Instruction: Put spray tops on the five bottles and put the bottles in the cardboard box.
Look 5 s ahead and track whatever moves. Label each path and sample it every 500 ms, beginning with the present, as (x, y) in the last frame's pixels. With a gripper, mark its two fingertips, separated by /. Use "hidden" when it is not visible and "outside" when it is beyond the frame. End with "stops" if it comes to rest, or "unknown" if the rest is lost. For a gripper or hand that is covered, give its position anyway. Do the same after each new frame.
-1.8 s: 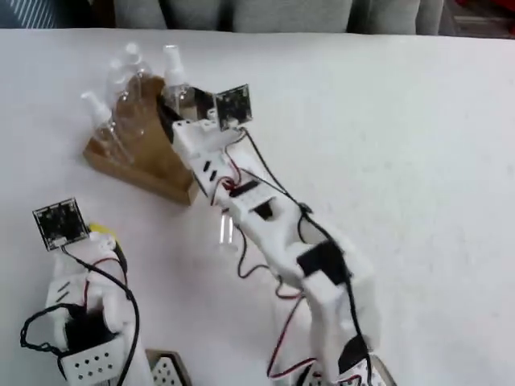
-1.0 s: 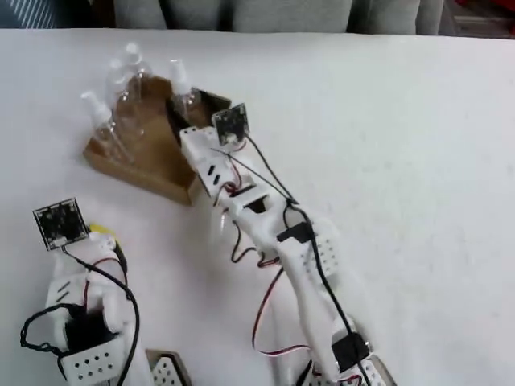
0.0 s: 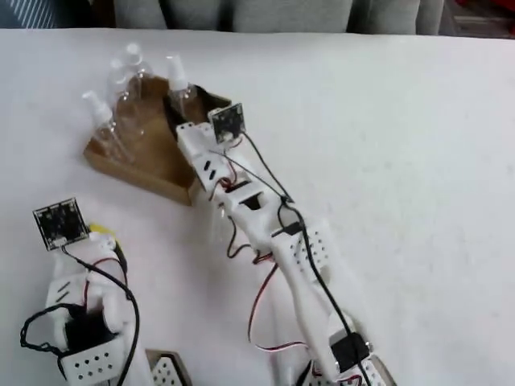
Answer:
clear bottle with spray top: (183, 100) (184, 98) (188, 95) stops
left gripper: (85, 228)/(92, 224) (85, 228)/(92, 224) (85, 228)/(92, 224) (85, 228)/(92, 224) (85, 228)/(92, 224) (85, 228)/(92, 224) (85, 228)/(92, 224) (88, 229)/(96, 226) (93, 231)/(101, 229) stops
right gripper: (164, 95)/(194, 84) (165, 94)/(195, 83) (169, 94)/(203, 84) (174, 96)/(214, 85) (177, 95)/(217, 82) (205, 124)/(231, 115) (241, 160)/(248, 157) (271, 221)/(279, 217) (280, 271)/(288, 265) (281, 305)/(292, 298) (276, 327)/(293, 317)

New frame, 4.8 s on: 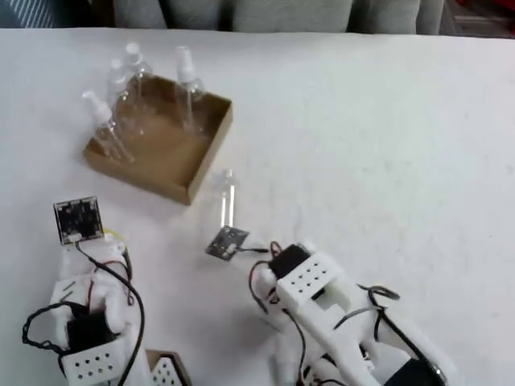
white spray top with tube: (279, 338) (276, 338) (274, 338) (268, 343) (268, 343) hidden hidden hidden (320, 298) (335, 295) (353, 292)
right gripper: (278, 323)/(293, 314) (273, 333)/(292, 321) (268, 343)/(292, 328) (258, 359)/(275, 341) (256, 372)/(275, 354) (254, 372)/(271, 355) (252, 372)/(267, 355) (277, 344)/(294, 333) (310, 309)/(329, 304) (338, 302)/(357, 301) (365, 302)/(382, 305)

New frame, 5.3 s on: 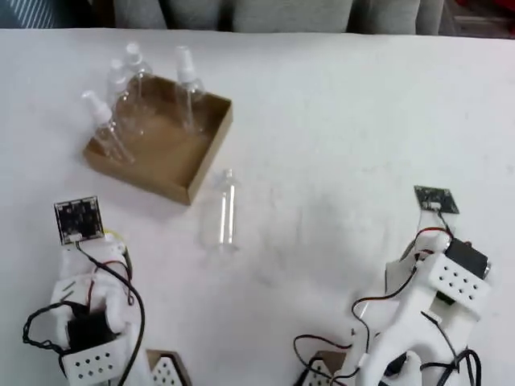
right gripper: (381, 302)/(398, 307) (373, 301)/(392, 306) (365, 300)/(386, 305) (357, 299)/(381, 304) (358, 300)/(381, 306) (355, 301)/(378, 306) (358, 300)/(383, 305) (383, 295)/(406, 302) (439, 284)/(459, 296) (462, 289)/(478, 281) (439, 309)/(444, 285)

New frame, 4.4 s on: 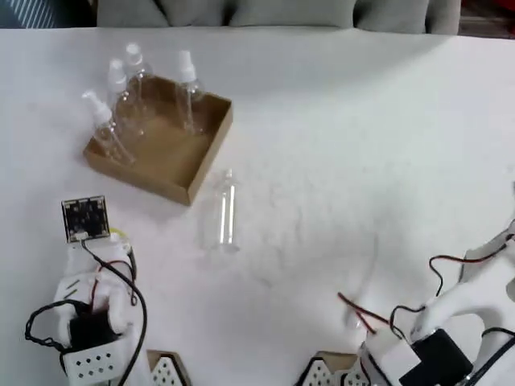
right gripper: (467, 285)/(484, 280) (443, 305)/(451, 285) (422, 312)/(425, 288) (401, 316)/(401, 292) (381, 320)/(377, 295) (398, 300)/(402, 283) (417, 280)/(431, 271) (413, 284)/(427, 275) (408, 289)/(423, 278) (411, 288)/(426, 280) (413, 287)/(429, 283)

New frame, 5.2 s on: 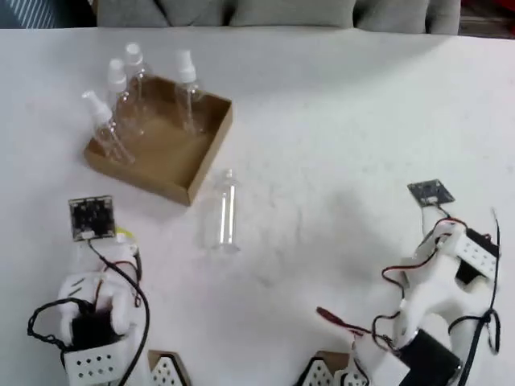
clear plastic bottle: (225, 212) (225, 212) (225, 212) (225, 212) (225, 212) (232, 214) (237, 222) (229, 234) (220, 238) (221, 241) (227, 248)
left gripper: (106, 228)/(115, 227) (142, 207)/(151, 208) (192, 193)/(203, 195) (209, 187)/(226, 190) (218, 184)/(242, 188) (223, 189)/(250, 193) (229, 202)/(260, 212) (225, 226)/(263, 248) (214, 222)/(268, 248) (215, 224)/(270, 252) (223, 227)/(267, 248)
right gripper: (406, 285)/(424, 283) (384, 281)/(403, 282) (378, 280)/(398, 281) stops

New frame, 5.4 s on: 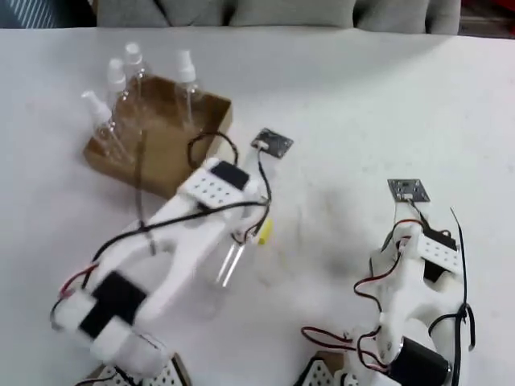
clear plastic bottle: (233, 256) (231, 239) (221, 221) (208, 208) (207, 208) (208, 210) (208, 210) (208, 210) (209, 210) (211, 209) (213, 207)
white spray top with tube: hidden hidden (374, 164) (316, 87) (258, 73) (230, 84) (226, 113) (221, 141) (219, 162) (220, 170) (221, 178)
left gripper: (231, 228)/(263, 242) (228, 210)/(263, 226) (215, 193)/(255, 208) (200, 181)/(242, 194) (199, 180)/(240, 197) (203, 179)/(240, 201) (201, 180)/(239, 202) (200, 181)/(239, 202) (199, 181)/(239, 202) (201, 180)/(241, 200) (203, 179)/(243, 198)
right gripper: (376, 280)/(395, 281) (383, 238)/(403, 237) (366, 161)/(389, 158) (298, 81)/(330, 70) (234, 66)/(274, 50) (204, 81)/(247, 67) (202, 108)/(240, 91) (199, 135)/(232, 116) (213, 157)/(240, 140) (253, 171)/(271, 161) (293, 185)/(303, 183)

